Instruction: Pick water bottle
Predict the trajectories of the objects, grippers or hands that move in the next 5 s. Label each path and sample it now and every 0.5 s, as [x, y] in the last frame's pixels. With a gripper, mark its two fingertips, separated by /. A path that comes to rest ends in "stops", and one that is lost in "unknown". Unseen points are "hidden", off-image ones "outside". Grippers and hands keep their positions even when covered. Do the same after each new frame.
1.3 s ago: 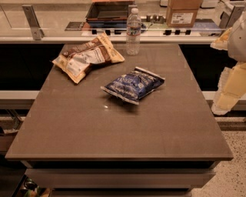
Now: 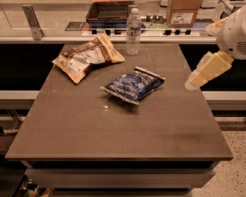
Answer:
robot gripper: [189, 86]/[206, 29] [172, 73]/[196, 25] [159, 62]/[187, 23] [156, 54]/[187, 21] [155, 52]/[187, 21] [149, 48]/[182, 18] [143, 43]/[176, 15] [138, 40]/[167, 15] [133, 37]/[159, 15] [127, 36]/[153, 14] [121, 35]/[146, 13]

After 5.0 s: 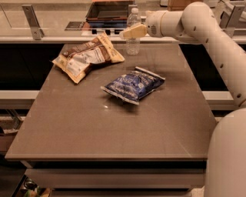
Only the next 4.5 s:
clear plastic water bottle: [133, 33] [133, 33] [133, 33] [131, 33] [130, 33] [128, 33] [126, 33] [128, 27] [131, 20] [133, 14]
robot gripper: [121, 35]/[146, 13] [121, 36]/[145, 15] [121, 36]/[145, 18] [122, 33]/[134, 23] [122, 32]/[128, 25] [121, 32]/[127, 25] [120, 32]/[125, 25] [121, 26]/[127, 20] [123, 18]/[130, 11] [125, 11]/[132, 5]

